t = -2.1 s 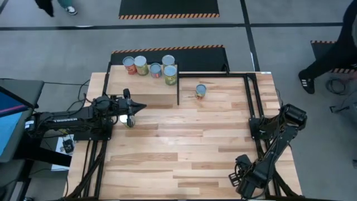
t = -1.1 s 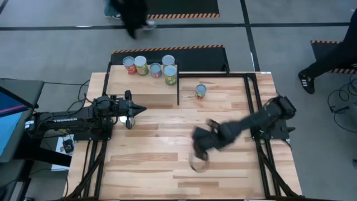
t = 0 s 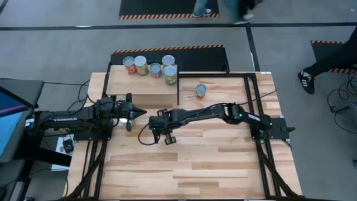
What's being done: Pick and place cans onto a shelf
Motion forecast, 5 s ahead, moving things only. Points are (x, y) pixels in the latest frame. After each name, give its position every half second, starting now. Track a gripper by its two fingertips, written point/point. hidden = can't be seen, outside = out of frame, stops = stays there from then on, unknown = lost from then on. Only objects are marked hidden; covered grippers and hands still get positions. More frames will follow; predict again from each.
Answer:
small orange can: hidden hidden hidden (160, 125) (160, 125) hidden hidden hidden (155, 79) stops
robot's left gripper: (147, 112)/(147, 112) (147, 112)/(147, 112) (147, 113)/(147, 113) (155, 117)/(155, 117) (162, 123)/(162, 127) (162, 125)/(162, 130) (161, 125)/(161, 127) (155, 112)/(155, 113) (151, 84)/(151, 84) (155, 84)/(155, 84) (156, 82)/(156, 82)
robot's right gripper: (163, 130)/(163, 129) (163, 130)/(162, 124) (163, 132)/(163, 132) (177, 114)/(177, 114) (191, 99)/(191, 98) stops

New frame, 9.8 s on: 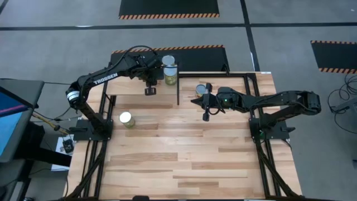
large green can: (127, 120) (127, 120) (127, 120) (127, 120) hidden hidden hidden hidden hidden (138, 80) (138, 79)
robot's left gripper: (157, 79)/(157, 82) (157, 76)/(157, 80) (154, 84)/(153, 88) (133, 118)/(133, 119) (123, 121)/(125, 125) (130, 118)/(132, 122) (128, 116)/(130, 120) (131, 116)/(131, 116) (132, 99)/(132, 99) (136, 84)/(136, 84) (134, 81)/(134, 81)
robot's right gripper: (191, 102)/(191, 101) (191, 102)/(191, 101) (191, 102)/(191, 102) (186, 112)/(186, 112) (184, 125)/(184, 125) stops

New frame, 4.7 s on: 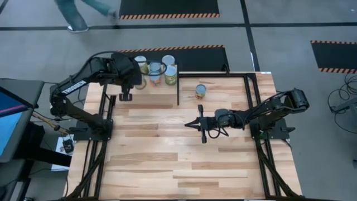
robot's left gripper: (135, 82)/(135, 82) (134, 80)/(134, 80) (134, 78)/(134, 78) (134, 78)/(134, 78) (133, 77)/(133, 77) (138, 77)/(138, 77) (139, 79)/(139, 79) (139, 76)/(139, 77) (138, 76)/(138, 77) (150, 89)/(150, 90) (158, 101)/(158, 101)

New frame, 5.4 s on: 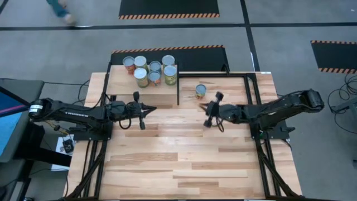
small yellow can: (200, 92) (200, 92) hidden hidden (181, 123) (164, 131) (161, 131) stops
robot's left gripper: (157, 108)/(157, 108) (157, 108)/(157, 108) (157, 109)/(157, 109) (157, 109)/(157, 109) (157, 110)/(157, 110) (157, 115)/(157, 115) (157, 114)/(157, 114) (157, 114)/(157, 114) (157, 116)/(157, 116) (154, 128)/(153, 129) (158, 133)/(156, 138)
robot's right gripper: (198, 107)/(199, 105) (199, 96)/(201, 91) (198, 95)/(200, 90) (197, 95)/(197, 94) (184, 134)/(183, 133) (163, 133)/(163, 132) (161, 135)/(160, 133) (164, 135)/(162, 131) (177, 129)/(177, 129) (182, 131)/(182, 130) (183, 131)/(182, 131)

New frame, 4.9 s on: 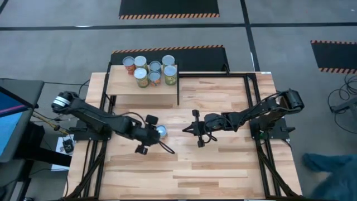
small yellow can: (161, 133) (161, 133) (160, 133) (144, 116) (128, 99) (122, 86) (124, 78) (127, 75) stops
robot's left gripper: (158, 134)/(156, 139) (159, 131)/(157, 135) (158, 134)/(157, 136) (153, 131)/(153, 131) (127, 106)/(127, 106) (122, 87)/(122, 87) (125, 79)/(125, 79) (128, 76)/(128, 76) stops

